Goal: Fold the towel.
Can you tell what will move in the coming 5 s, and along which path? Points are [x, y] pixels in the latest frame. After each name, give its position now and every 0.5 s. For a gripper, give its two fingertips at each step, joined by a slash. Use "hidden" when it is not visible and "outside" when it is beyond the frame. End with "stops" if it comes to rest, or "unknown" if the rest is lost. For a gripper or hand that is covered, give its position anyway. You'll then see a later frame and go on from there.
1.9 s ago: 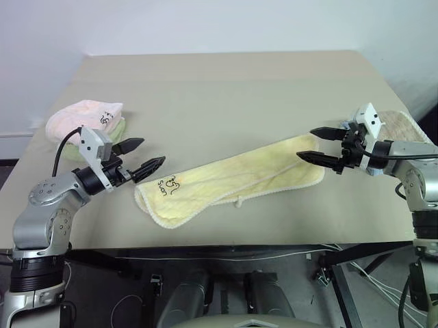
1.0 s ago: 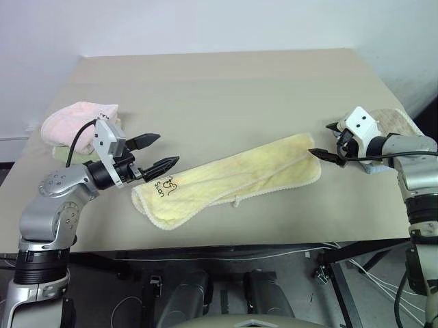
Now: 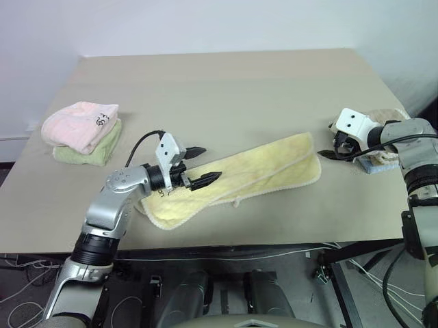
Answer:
yellow towel: [229, 180] [229, 180] [229, 179] [228, 179] [228, 179] [228, 179] [229, 177] [224, 143] [222, 138] stops
left gripper: [207, 150]/[222, 173] [210, 147]/[225, 171] [210, 146]/[226, 170] [209, 147]/[225, 172] [207, 146]/[223, 171] [205, 149]/[222, 173] [195, 150]/[213, 174] [199, 159]/[217, 184] [192, 175]/[207, 203] [186, 188]/[199, 217] [192, 193]/[198, 202]
right gripper: [328, 126]/[317, 152] [322, 126]/[312, 153] [313, 128]/[305, 155] [311, 122]/[303, 150] [303, 124]/[299, 149] [303, 135]/[304, 142] [300, 127]/[299, 131] [297, 48]/[294, 56] [294, 33]/[290, 43] [290, 31]/[286, 41] [288, 39]/[284, 49]

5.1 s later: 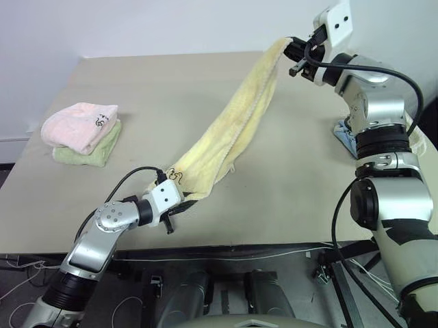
yellow towel: [222, 137] [224, 137] [224, 139] [216, 128] [211, 79] [229, 125] [238, 161] [233, 170] [221, 153] [219, 123] [223, 68]
left gripper: [192, 193]/[198, 200] [186, 184]/[190, 186] [184, 167]/[187, 169] [162, 111]/[164, 113] [122, 53]/[124, 56] [141, 121]/[143, 123] [148, 168]/[150, 169] [143, 176]/[146, 178] [135, 145]/[137, 147] [131, 107]/[133, 109] [133, 26]/[136, 29]
right gripper: [287, 40]/[283, 50] [288, 42]/[284, 51] [292, 42]/[287, 52] [303, 38]/[299, 47] [325, 25]/[322, 30] [339, 101]/[336, 106] [348, 154]/[344, 159] [336, 159]/[333, 163] [320, 123]/[316, 126] [337, 79]/[333, 83] [341, 43]/[337, 47]

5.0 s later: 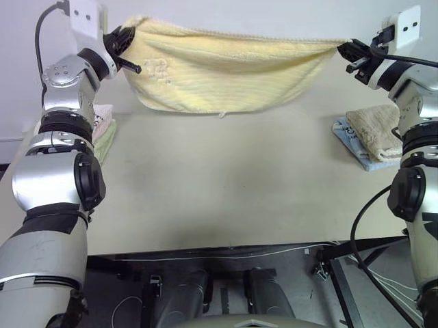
yellow towel: [223, 68] [240, 124] [244, 161] [244, 181] [231, 176] [226, 174] [224, 173] [224, 172] [224, 171] stops
left gripper: [133, 26]/[136, 29] [157, 105]/[159, 107] [147, 159]/[149, 161] [146, 193]/[148, 195] [147, 173]/[150, 175] [147, 169]/[148, 171] [144, 168]/[146, 169] [142, 167]/[143, 169] [136, 167]/[140, 169] [122, 159]/[136, 165] [149, 143]/[163, 161]
right gripper: [341, 43]/[337, 47] [359, 103]/[354, 108] [353, 158]/[349, 163] [356, 181]/[352, 186] [325, 147]/[322, 151] [314, 140]/[311, 144] [310, 141]/[307, 146] [308, 139]/[304, 144] [309, 134]/[302, 143] [315, 124]/[300, 141] [333, 146]/[322, 133]

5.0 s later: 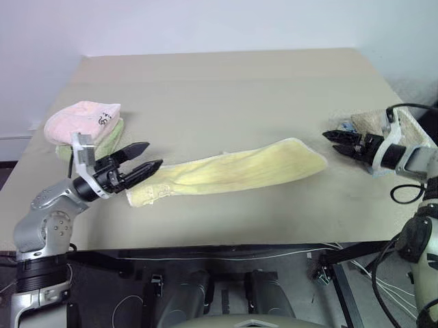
yellow towel: [228, 172] [228, 172] [227, 172] [227, 172] [237, 174] [264, 181] [257, 183] [242, 182] [236, 184] stops
left gripper: [149, 143]/[163, 161] [171, 150]/[181, 171] [173, 150]/[183, 171] [174, 152]/[185, 173] [175, 151]/[186, 172] [178, 150]/[188, 169] [179, 149]/[189, 169] [180, 150]/[190, 170] [178, 150]/[188, 172] [177, 144]/[190, 166] [180, 126]/[196, 148]
right gripper: [333, 146]/[322, 133] [332, 167]/[324, 150] [315, 172]/[307, 155] [313, 171]/[306, 159] [322, 177]/[318, 173] [354, 195]/[350, 191] [329, 193]/[326, 189] [289, 182]/[287, 180] [265, 195]/[263, 193] [263, 186]/[259, 189] [276, 155]/[266, 171]

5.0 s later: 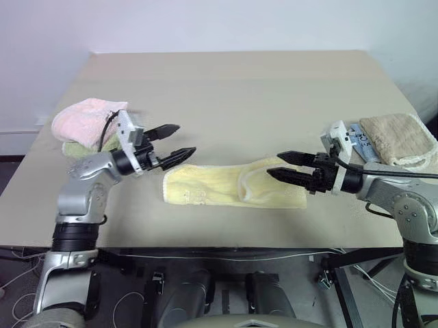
left gripper: [180, 126]/[196, 148] [246, 150]/[247, 153] [270, 172]/[271, 174] [250, 192]/[251, 194] [251, 189]/[252, 191] [217, 159]/[224, 169] [152, 162]/[166, 167] [167, 200]/[171, 200] [166, 202]/[176, 192] [168, 202]/[183, 184] [172, 201]/[184, 184]
right gripper: [276, 155]/[266, 171] [276, 159]/[275, 161] [274, 160]/[273, 162] [268, 168]/[266, 170] [265, 168]/[264, 170] [266, 152]/[263, 160] [252, 150]/[245, 176] [248, 144]/[242, 170] [251, 142]/[243, 168] [255, 139]/[245, 164] [256, 142]/[246, 165]

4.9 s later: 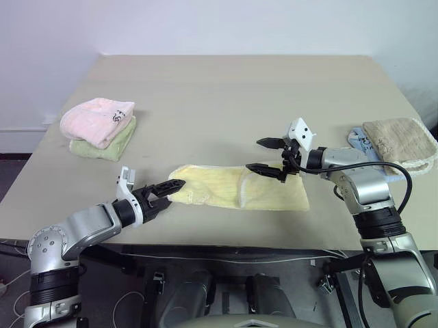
yellow towel: [239, 187] [237, 187] [232, 183] [226, 179] [234, 180] [236, 186] [235, 187] [235, 187] [237, 186] [236, 185] [235, 191]
left gripper: [171, 201]/[185, 181] [174, 202]/[180, 195] [182, 174]/[186, 171] [190, 145]/[192, 146] [236, 165]/[238, 164] [252, 198]/[254, 196] [246, 186]/[249, 188] [235, 156]/[242, 164] [222, 141]/[228, 149] [231, 160]/[233, 162] [231, 191]/[233, 193]
right gripper: [256, 142]/[246, 165] [257, 141]/[246, 165] [264, 139]/[252, 162] [270, 136]/[258, 160] [298, 129]/[280, 152] [310, 130]/[290, 151] [306, 131]/[288, 150] [298, 132]/[283, 148] [279, 145]/[271, 154] [249, 157]/[248, 160] [237, 178]/[236, 180]

